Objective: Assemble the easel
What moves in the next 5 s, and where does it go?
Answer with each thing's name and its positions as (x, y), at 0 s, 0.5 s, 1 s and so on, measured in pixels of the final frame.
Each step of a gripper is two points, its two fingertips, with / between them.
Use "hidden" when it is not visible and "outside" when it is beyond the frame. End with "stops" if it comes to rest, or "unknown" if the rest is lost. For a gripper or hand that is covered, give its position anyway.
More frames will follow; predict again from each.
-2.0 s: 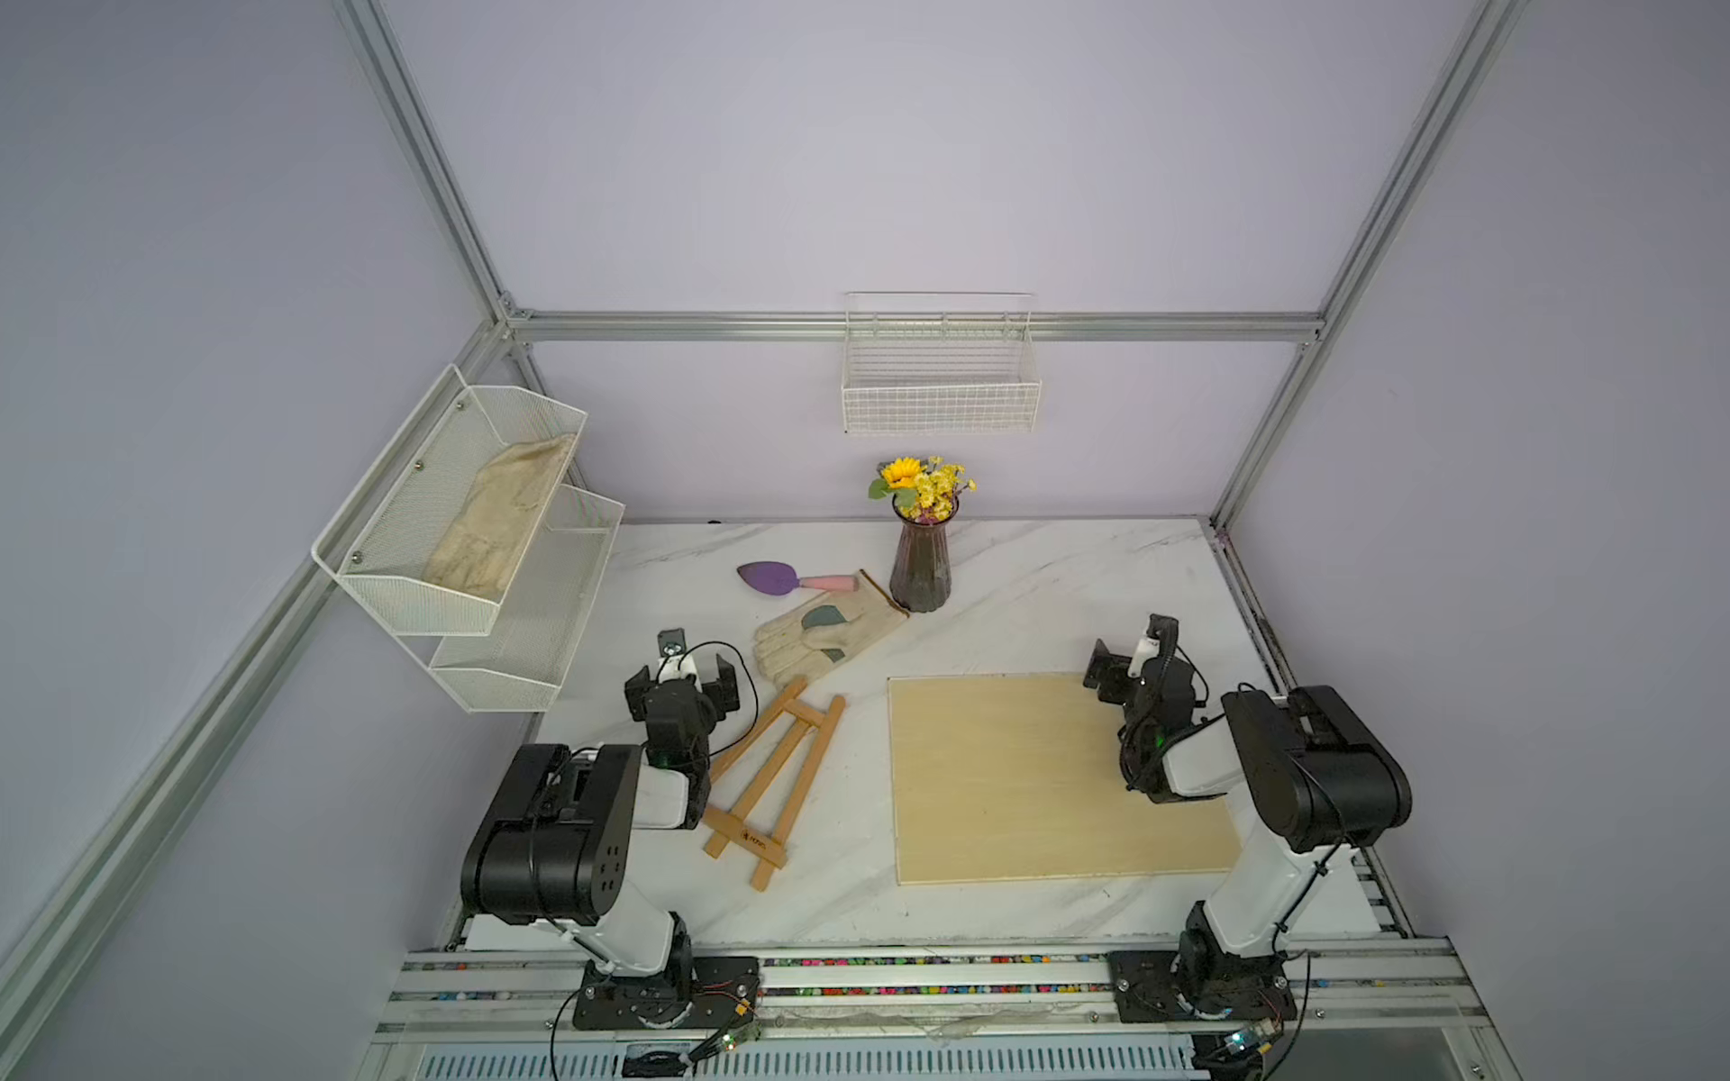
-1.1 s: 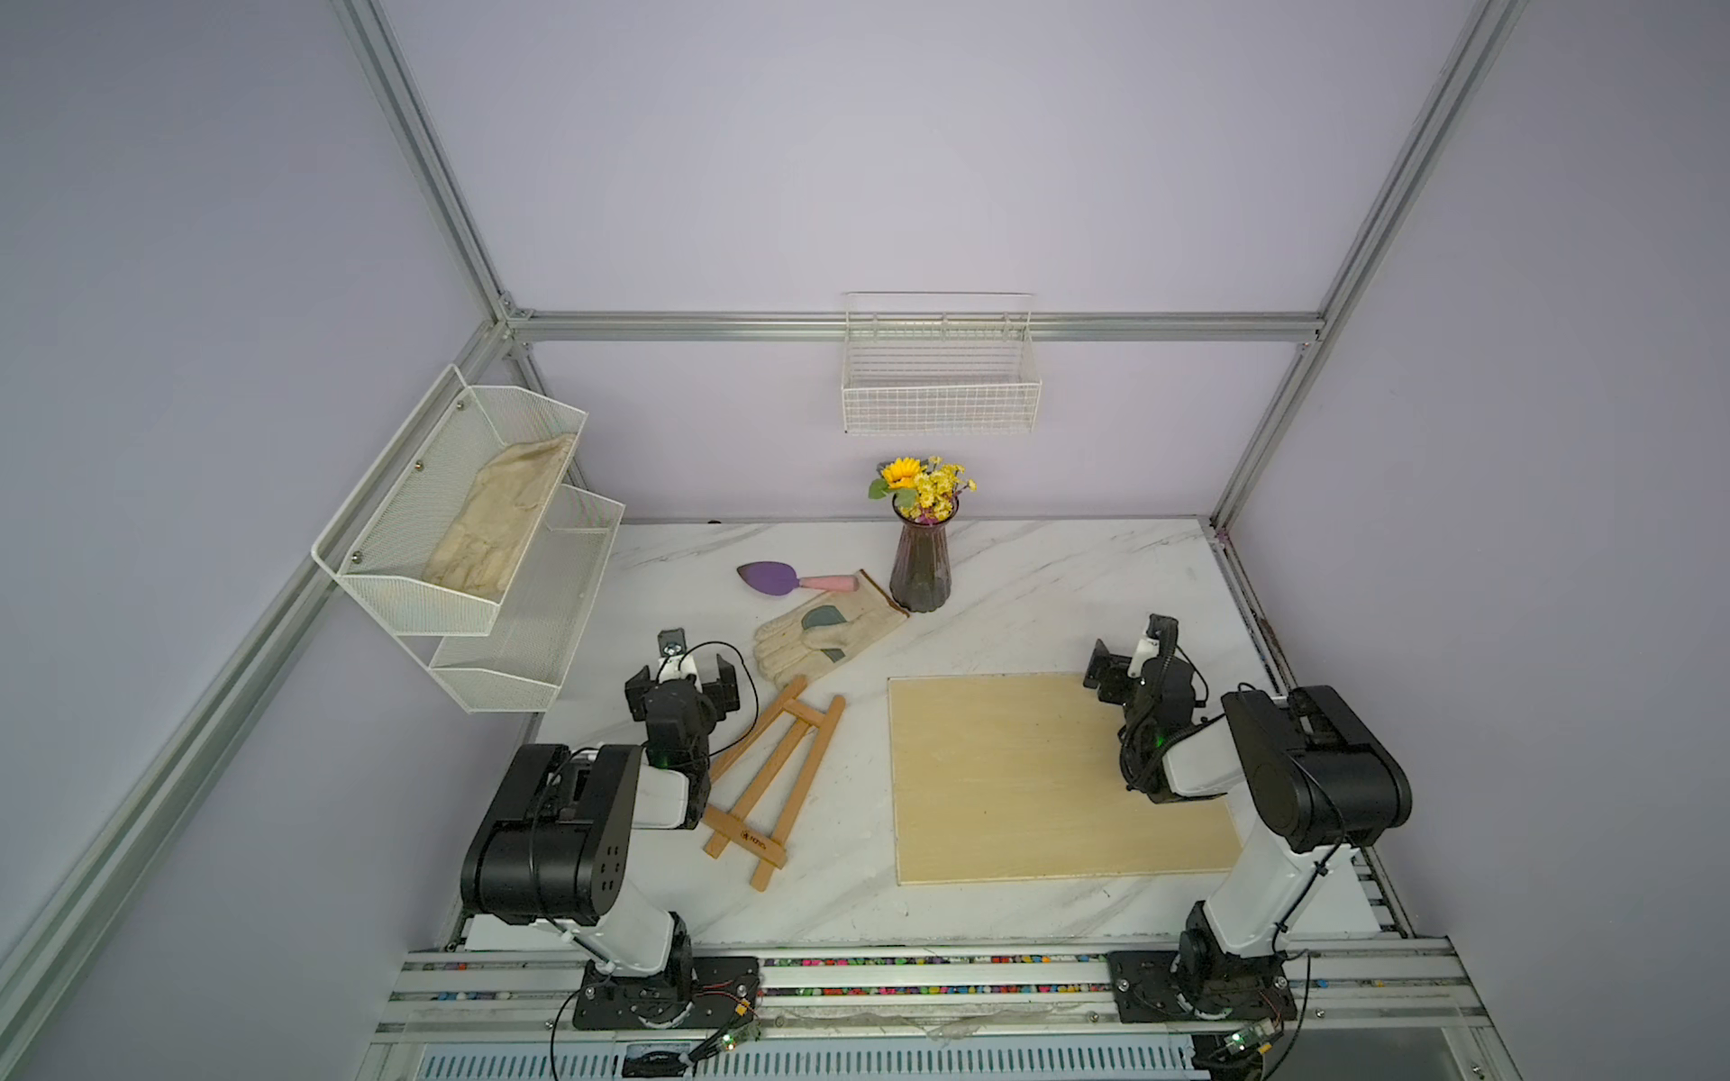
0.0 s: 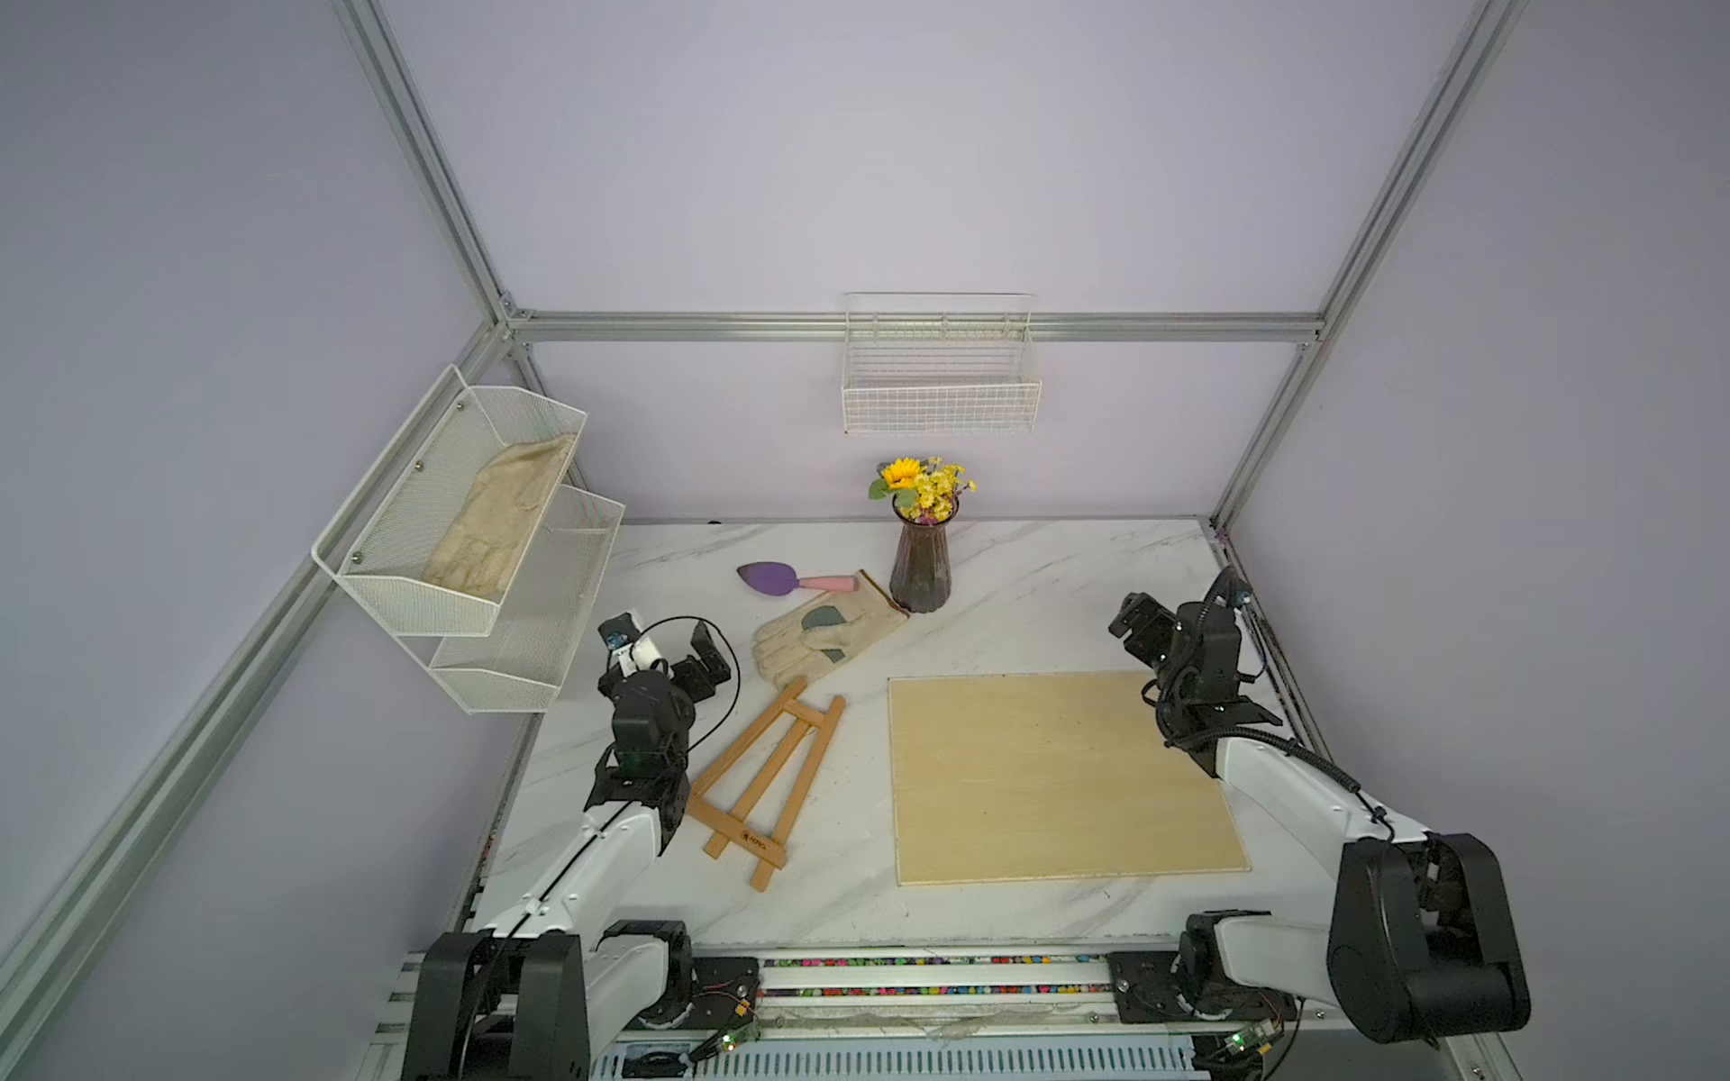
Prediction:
light plywood board: (1054, 776) (1054, 776) (1054, 776) (1054, 776) (1054, 776) (1054, 776) (1011, 770) (989, 768) stops
robot's left gripper: (636, 650)/(702, 625) (708, 682)/(763, 652) (783, 731)/(841, 705) (839, 753)/(900, 733) (844, 766)/(905, 747) (825, 760)/(888, 739) (801, 751)/(861, 724) (784, 747)/(848, 722) (759, 748)/(818, 735) (775, 746)/(811, 740) (784, 743)/(796, 741)
robot's right gripper: (1130, 597)/(1181, 633) (1097, 653)/(1147, 691) (1089, 705)/(1144, 743) (1138, 704)/(1195, 747) (1194, 713)/(1246, 766) (1175, 735)/(1223, 788) (1124, 727)/(1174, 774) (1102, 724)/(1154, 769) (1035, 707)/(1093, 738) (1016, 699)/(1071, 728) (1009, 701)/(1062, 730)

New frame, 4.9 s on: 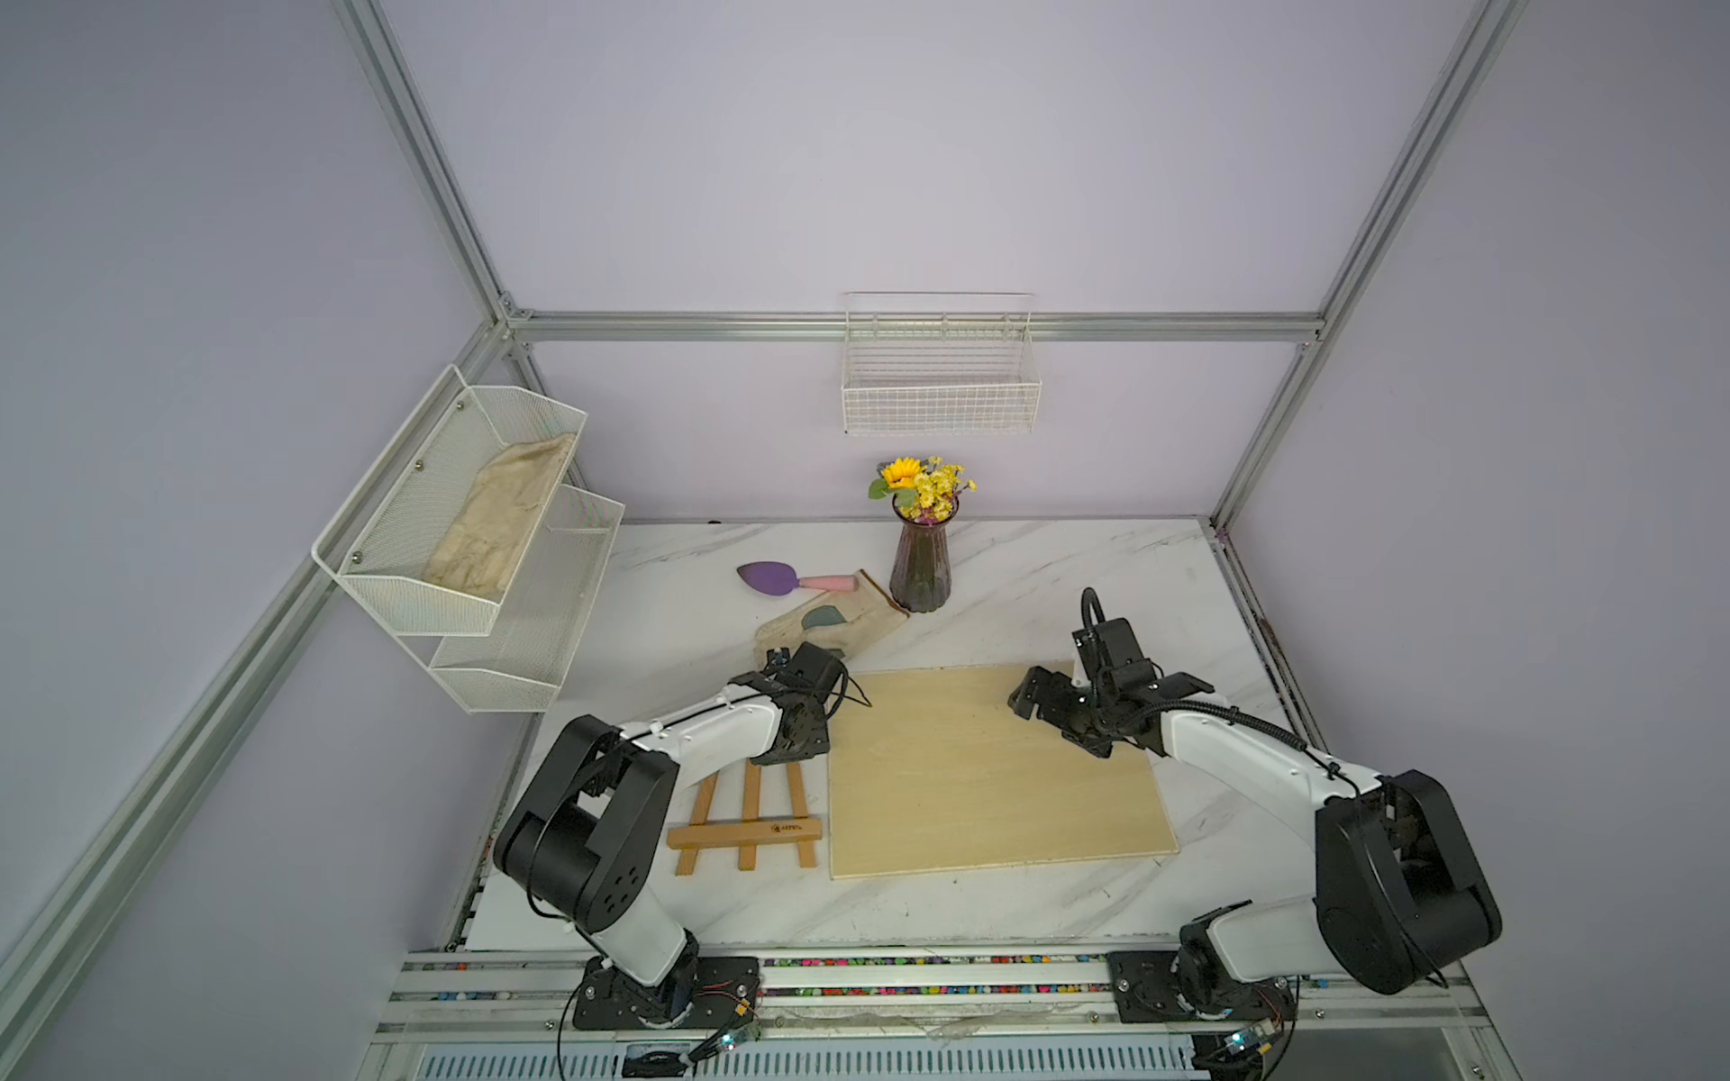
small wooden easel: (752, 776) (772, 754) (818, 723) (903, 678) (936, 665) (945, 664) (945, 659) (957, 665) (966, 672) (976, 659) (981, 651)
robot's left gripper: (784, 743)/(796, 741) (788, 741)/(800, 740) (847, 684)/(860, 686) (934, 653)/(948, 658) (980, 638)/(992, 645) (980, 650)/(992, 657) (980, 642)/(992, 649) (992, 649)/(1003, 657) (1004, 659)/(1015, 667) (1018, 650)/(1029, 658) (1024, 644)/(1035, 652)
robot's right gripper: (1010, 701)/(1063, 730) (1000, 705)/(1052, 730) (957, 720)/(1011, 731) (930, 704)/(981, 705) (936, 688)/(986, 682) (959, 663)/(1016, 661) (1003, 639)/(1060, 649) (1033, 620)/(1091, 638) (1044, 591)/(1096, 612) (1011, 593)/(1051, 607) (1015, 587)/(1033, 592)

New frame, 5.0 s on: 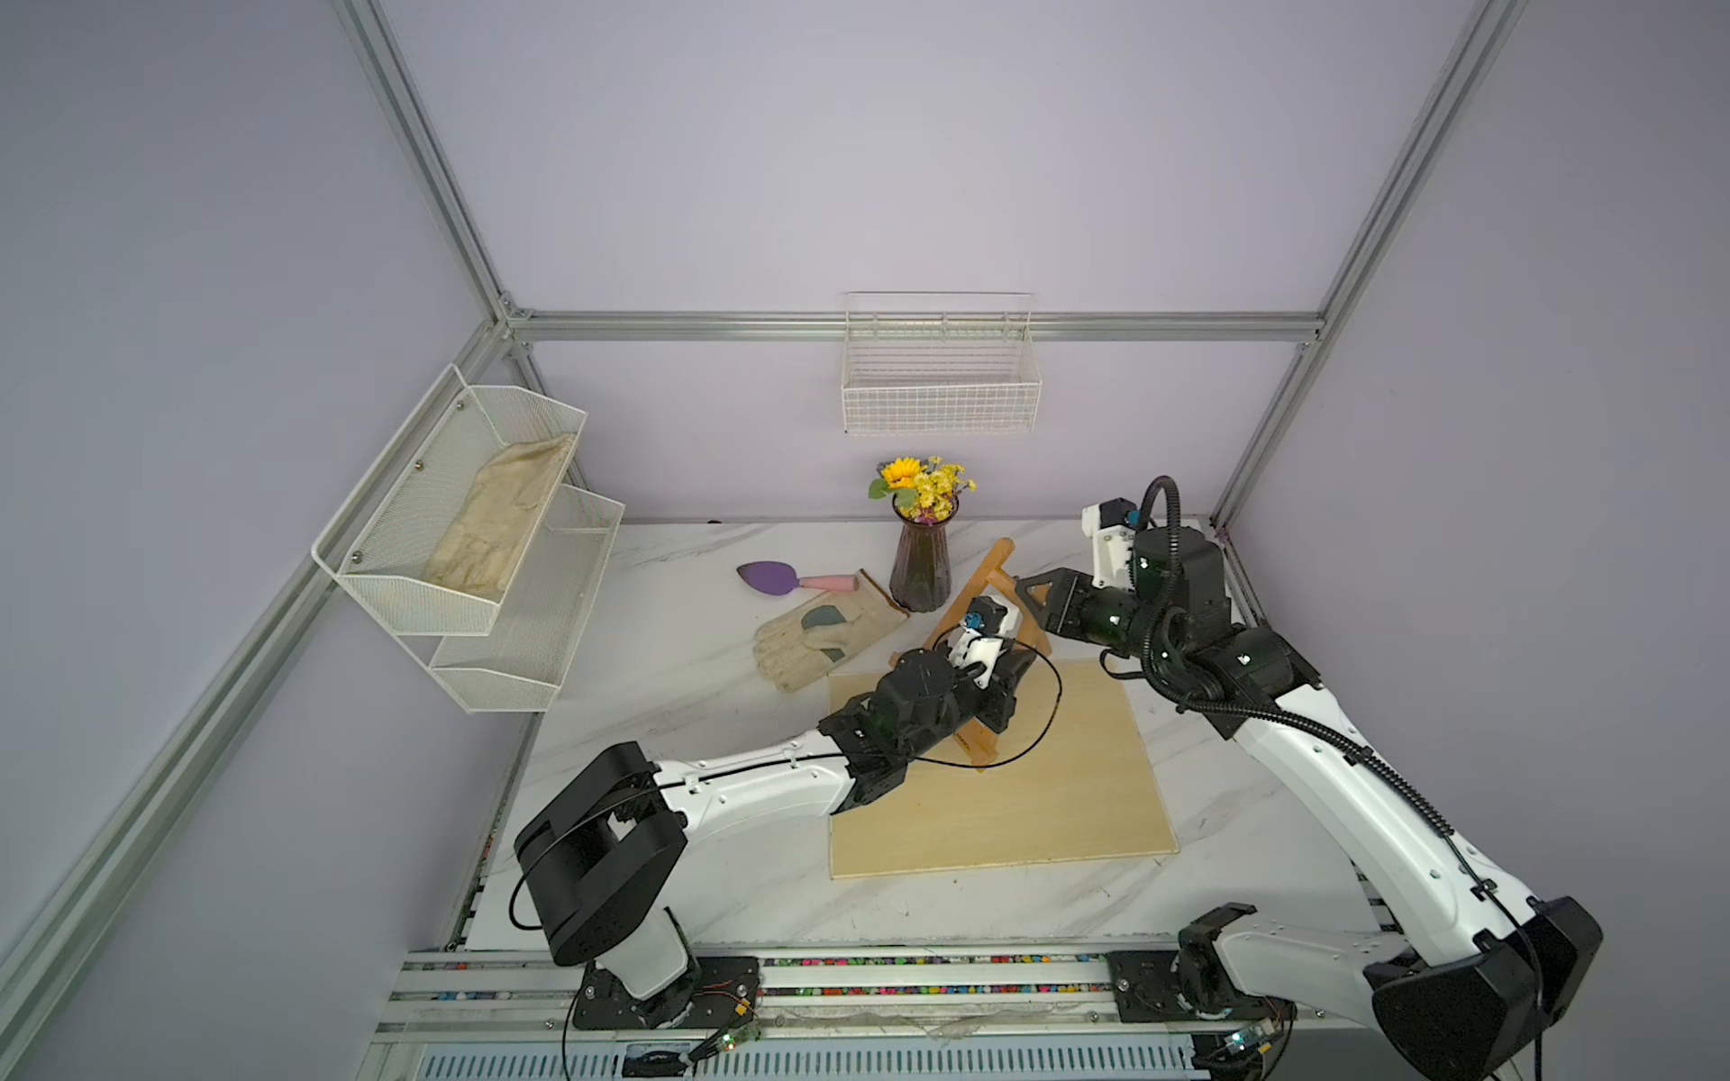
small wooden easel: (981, 651) (987, 649) (1039, 610) (1100, 578) (1099, 573) (1106, 582) (1162, 582) (1167, 594) (1136, 602) (1105, 593) (1098, 585)
light plywood board: (989, 768) (989, 768) (989, 768) (989, 768) (989, 768) (989, 768) (989, 768) (989, 768) (965, 772) (941, 776) (938, 776)
robot's left gripper: (1024, 644)/(1035, 652) (1024, 642)/(1037, 651) (987, 621)/(1053, 659) (920, 627)/(990, 646) (907, 635)/(975, 649) (902, 642)/(969, 654) (903, 643)/(970, 652) (894, 643)/(960, 645) (844, 658)/(911, 650) (811, 667)/(877, 653) (813, 670)/(878, 656)
robot's right gripper: (1015, 587)/(1033, 592) (1024, 584)/(1036, 586) (1071, 554)/(1081, 557) (1142, 518)/(1153, 521) (1135, 517)/(1146, 518) (1136, 535)/(1147, 536) (1201, 534)/(1213, 537) (1206, 553)/(1218, 556) (1181, 557)/(1193, 560) (1142, 546)/(1153, 548) (1141, 536)/(1151, 538)

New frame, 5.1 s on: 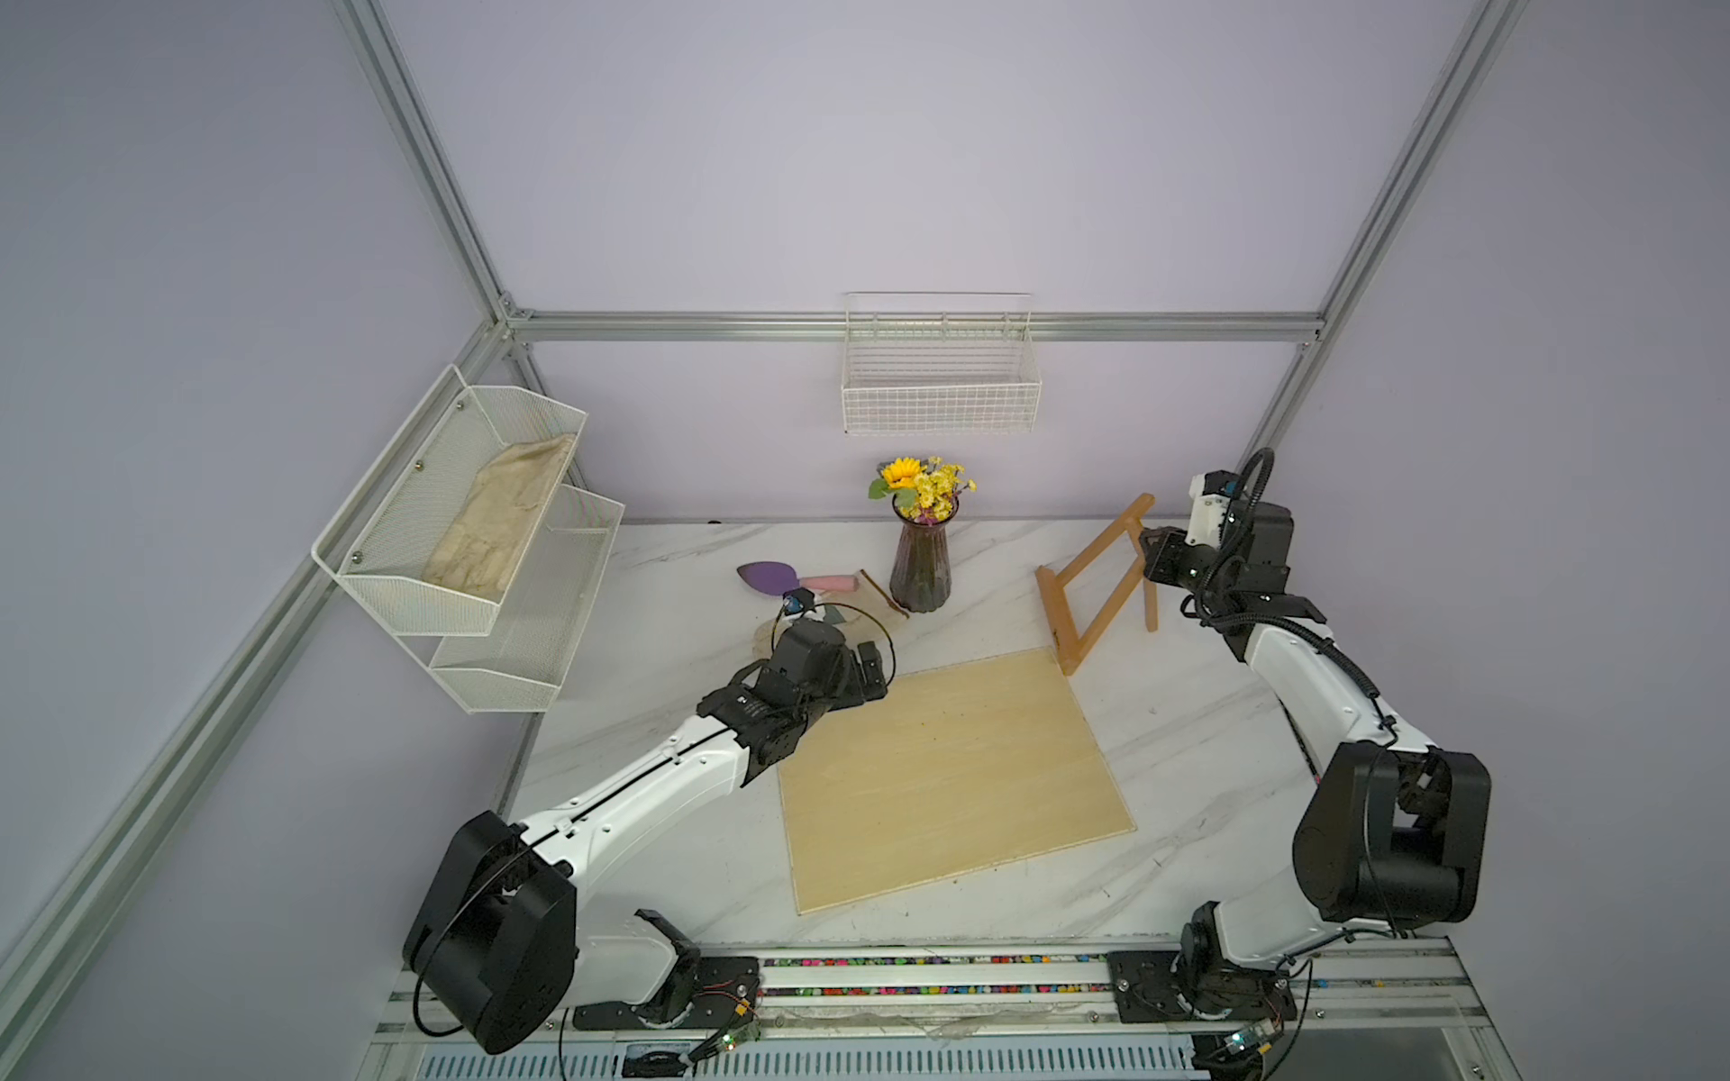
light plywood board: (938, 776) (938, 776) (938, 776) (938, 776) (938, 776) (938, 776) (938, 776) (933, 775) (921, 774) (907, 775) (900, 776)
robot's left gripper: (814, 670)/(878, 656) (816, 672)/(880, 658) (817, 672)/(881, 659) (820, 693)/(884, 679) (812, 733)/(877, 716) (782, 767)/(849, 744) (770, 790)/(833, 761) (771, 787)/(830, 752) (768, 769)/(821, 729) (740, 753)/(793, 712) (741, 760)/(795, 721)
robot's right gripper: (1143, 537)/(1153, 540) (1150, 542)/(1160, 545) (1149, 564)/(1173, 573) (1144, 575)/(1186, 600) (1064, 667)/(1113, 691) (1047, 714)/(1101, 745) (1051, 719)/(1105, 750) (1048, 731)/(1104, 760) (1034, 741)/(1092, 767) (1008, 760)/(1065, 786) (1004, 723)/(1056, 750)

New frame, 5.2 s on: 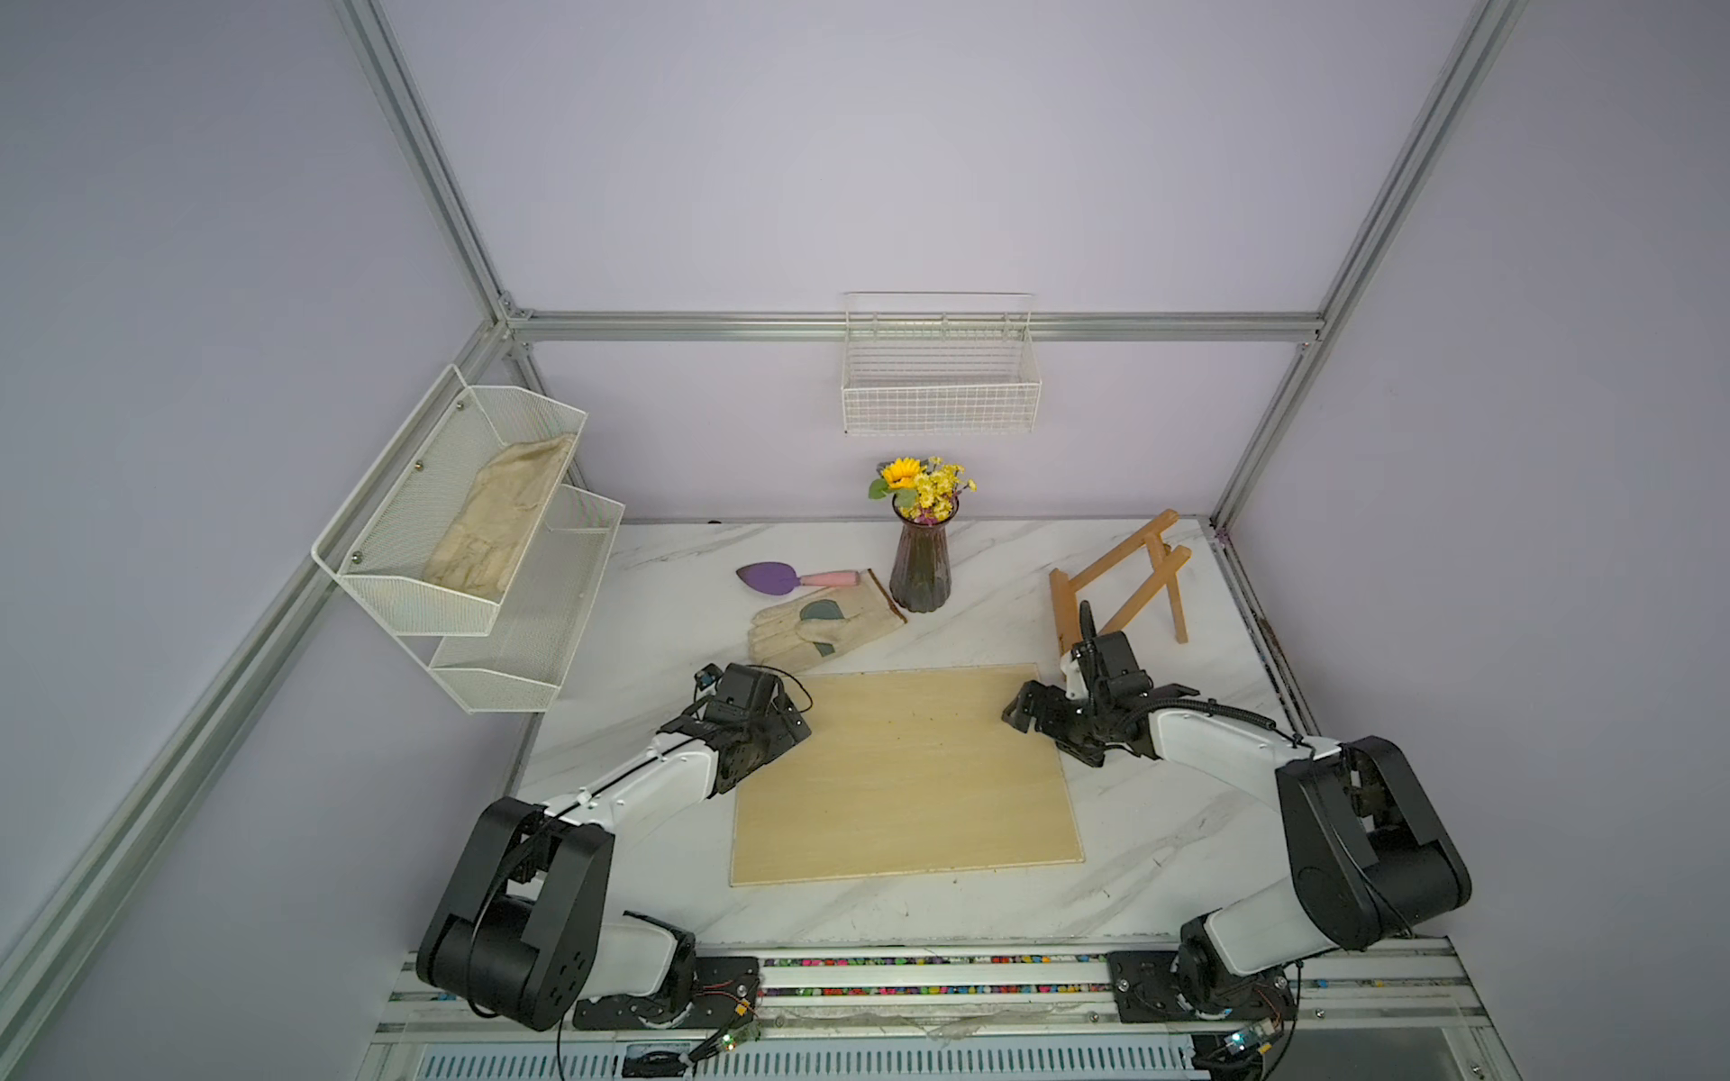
light plywood board: (900, 776) (893, 775) (885, 785) (882, 786) (884, 777) (890, 772) (916, 765) (929, 754) (935, 746) stops
robot's right gripper: (1002, 717)/(1052, 744) (995, 712)/(1041, 738) (993, 732)/(1035, 760) (1005, 721)/(1038, 756) (1013, 706)/(1039, 748) (1021, 688)/(1038, 732) (1014, 691)/(1031, 734) (1038, 677)/(1056, 709) (1047, 683)/(1059, 698) (1051, 680)/(1056, 685) (1051, 668)/(1054, 672)

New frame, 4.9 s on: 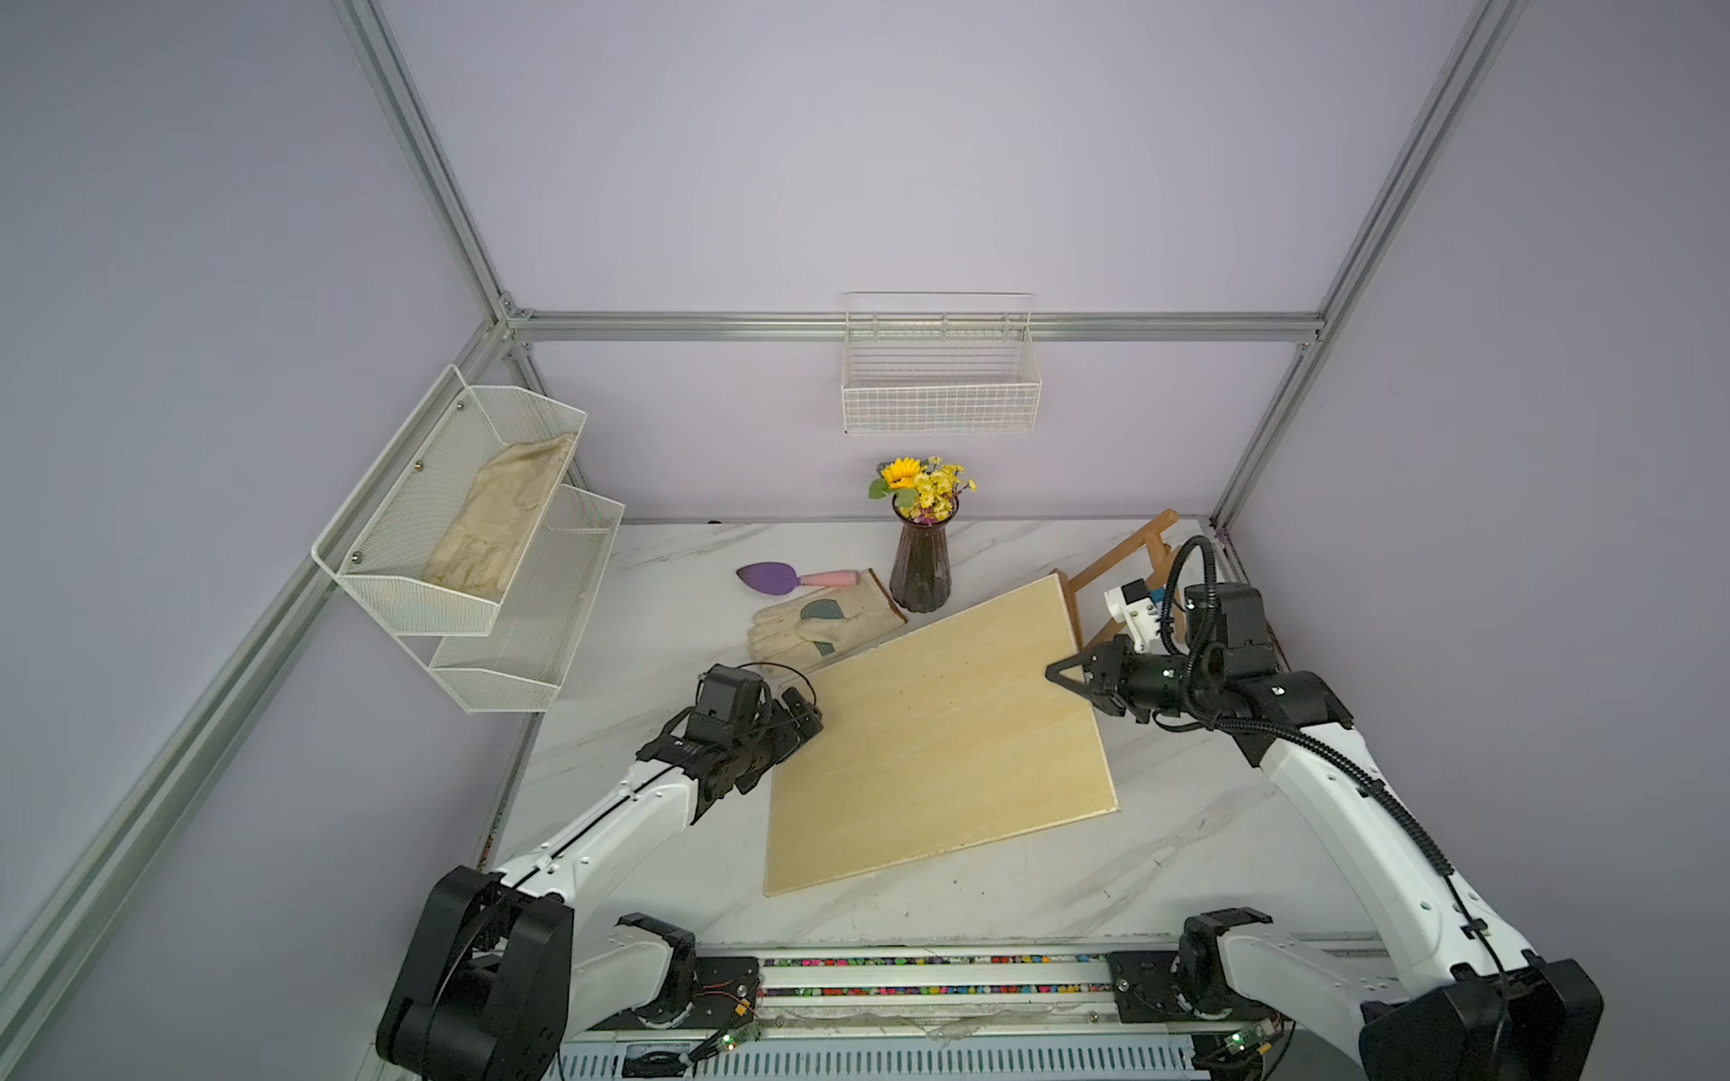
light plywood board: (935, 738) (914, 722) (889, 692) (871, 676) (853, 659) (835, 643) (830, 650) (825, 656) stops
robot's left gripper: (769, 755)/(818, 713) (752, 713)/(807, 678) (736, 654)/(801, 629) (735, 613)/(805, 597) (741, 570)/(815, 593) (780, 523)/(835, 594) (832, 537)/(858, 618) (874, 541)/(888, 615) (895, 576)/(900, 641) (908, 598)/(909, 654) (914, 605)/(914, 646)
robot's right gripper: (1050, 671)/(1054, 675) (1027, 646)/(1031, 648) (997, 625)/(1001, 625) (976, 592)/(980, 590) (961, 635)/(966, 630) (949, 675)/(952, 669) (947, 690)/(951, 683) stops

